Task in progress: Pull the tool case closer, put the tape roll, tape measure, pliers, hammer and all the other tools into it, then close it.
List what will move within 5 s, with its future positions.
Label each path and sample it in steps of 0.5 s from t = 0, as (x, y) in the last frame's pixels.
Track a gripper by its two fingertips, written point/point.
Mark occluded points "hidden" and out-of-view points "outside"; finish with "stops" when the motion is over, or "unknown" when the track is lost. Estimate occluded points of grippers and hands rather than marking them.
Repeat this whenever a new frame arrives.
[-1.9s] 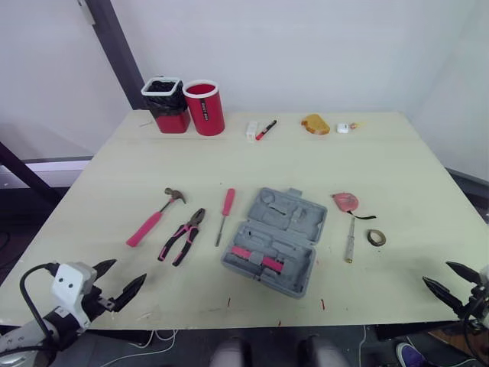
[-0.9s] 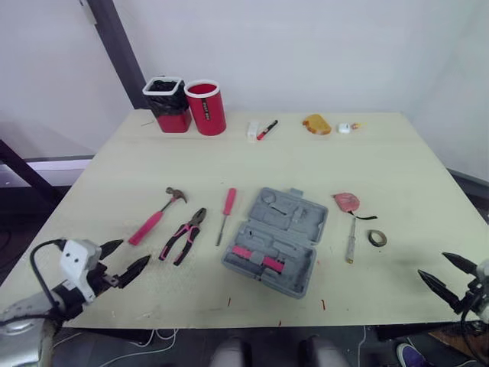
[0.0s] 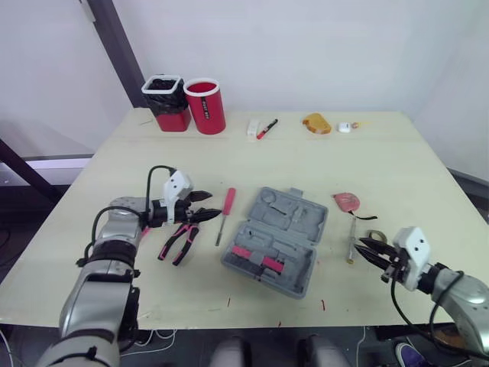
gray tool case: (275, 242) (275, 242) (275, 242) (275, 241) (274, 241) (274, 240) (275, 242) (277, 248) (277, 258) (278, 268) (277, 274)
left gripper: (212, 195)/(222, 211) (235, 212)/(235, 214) (241, 214)/(241, 216) (241, 216)/(242, 218) (242, 218)/(242, 220) (243, 220)/(243, 222) (245, 225)/(245, 227) (245, 233)/(245, 235) (243, 245)/(243, 247) (241, 257)/(240, 260) (240, 263)/(238, 266)
right gripper: (359, 239)/(354, 245) (331, 243)/(331, 245) (325, 247)/(325, 249) (319, 245)/(320, 247) (314, 243)/(315, 246) (309, 242)/(309, 244) (311, 243)/(311, 245) (312, 246)/(313, 248) (313, 253)/(314, 255) (314, 260)/(314, 262) (313, 265)/(314, 268)

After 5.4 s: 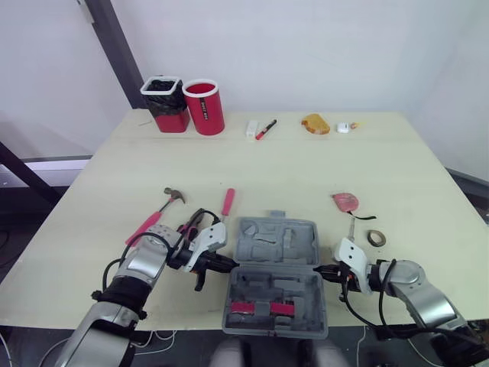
gray tool case: (276, 276) (275, 280) (275, 284) (276, 287) stops
left gripper: (239, 265)/(238, 267) (238, 269)/(236, 272) (237, 273)/(236, 275) (238, 276)/(236, 278) (238, 278)/(237, 280) stops
right gripper: (313, 268)/(313, 271) (313, 272)/(313, 274) (313, 276)/(314, 278) (314, 279)/(315, 282) stops

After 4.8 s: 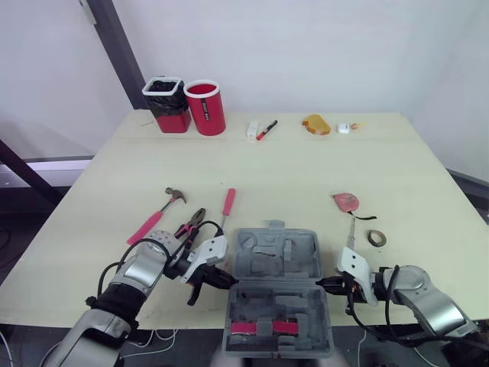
black tape roll: (377, 238) (377, 238) (377, 238) (377, 238) (377, 238) (377, 238) (377, 238) (377, 238) (377, 238) (380, 234) (355, 228)
left gripper: (239, 281)/(237, 284) (238, 281)/(237, 284) (233, 282)/(231, 285) (192, 268)/(195, 273) (131, 265)/(149, 281) (166, 240)/(182, 266) (234, 222)/(238, 261) (245, 222)/(249, 263) (245, 222)/(248, 263) (244, 221)/(248, 263) (231, 220)/(241, 258)
right gripper: (316, 282)/(316, 284) (315, 281)/(316, 284) (329, 280)/(329, 282) (380, 260)/(376, 264) (454, 270)/(434, 284) (426, 243)/(409, 269) (383, 216)/(384, 247) (382, 227)/(387, 259) (376, 234)/(379, 258) (378, 234)/(381, 244) (354, 228)/(357, 235)

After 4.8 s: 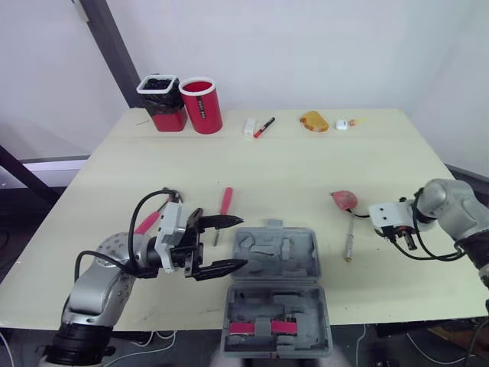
black tape roll: (383, 230) (314, 225) hidden hidden hidden hidden hidden (241, 242) stops
left gripper: (244, 220)/(248, 261) (213, 220)/(229, 252) (184, 232)/(210, 252) (179, 235)/(206, 254) (178, 235)/(205, 255) (179, 234)/(206, 255) (179, 234)/(205, 255) (181, 231)/(206, 253) (181, 232)/(206, 255) stops
right gripper: (381, 230)/(384, 237) (313, 225)/(317, 232) (252, 233)/(256, 240) (240, 244)/(244, 251) (240, 245)/(244, 252) (240, 245)/(244, 252) (238, 240)/(249, 256) (243, 234)/(252, 258) (241, 243)/(246, 253) (241, 246)/(244, 252) (239, 244)/(243, 249)

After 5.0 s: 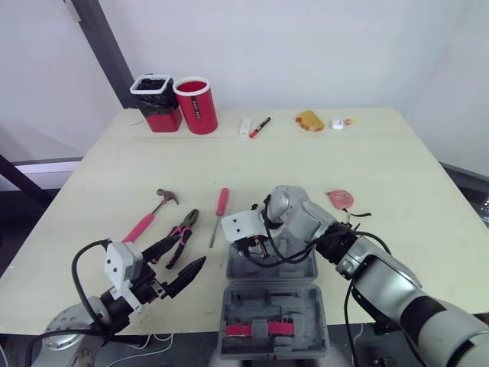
left gripper: (181, 234)/(206, 257) (181, 235)/(206, 258) (181, 235)/(206, 258) (180, 235)/(204, 258) (180, 238)/(202, 261) (157, 241)/(181, 258) (126, 264)/(154, 276) (102, 277)/(131, 287) (133, 245)/(159, 262) (184, 220)/(203, 246) (210, 211)/(224, 243)
right gripper: (239, 244)/(243, 249) (238, 245)/(242, 250) (237, 242)/(239, 247) (241, 229)/(240, 239) (237, 226)/(235, 237) (298, 198)/(293, 206) (405, 239)/(391, 246) (445, 265)/(418, 277) (425, 239)/(399, 251) (392, 215)/(370, 228) (366, 206)/(347, 218)

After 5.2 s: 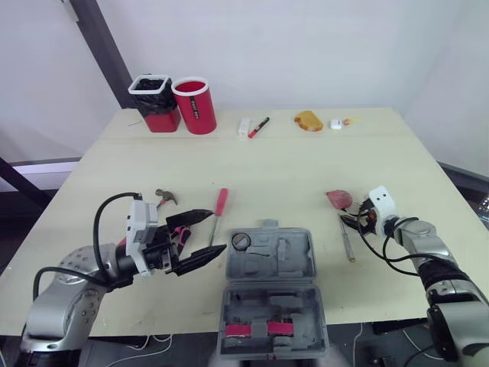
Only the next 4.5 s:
pink tape measure: (341, 200) (340, 200) (344, 205) (360, 230) (374, 253) (381, 250) (384, 265) (383, 282) (382, 289) (383, 290)
clear tester screwdriver: (346, 239) (346, 239) (347, 239) (353, 254) (358, 274) stops
left gripper: (214, 212)/(227, 245) (216, 211)/(227, 245) (223, 212)/(234, 249) (239, 217)/(245, 259) (247, 219)/(251, 263) (248, 218)/(252, 262) (249, 219)/(253, 264) (247, 226)/(247, 273) (242, 234)/(236, 284) (237, 238)/(227, 289)
right gripper: (358, 206)/(340, 216) (348, 208)/(342, 213) (352, 216)/(350, 219) (365, 245)/(364, 248) (373, 270)/(372, 273) (384, 267)/(383, 270) (382, 284)/(381, 287) (379, 303)/(378, 306) (382, 308)/(382, 312) (392, 285)/(388, 308)

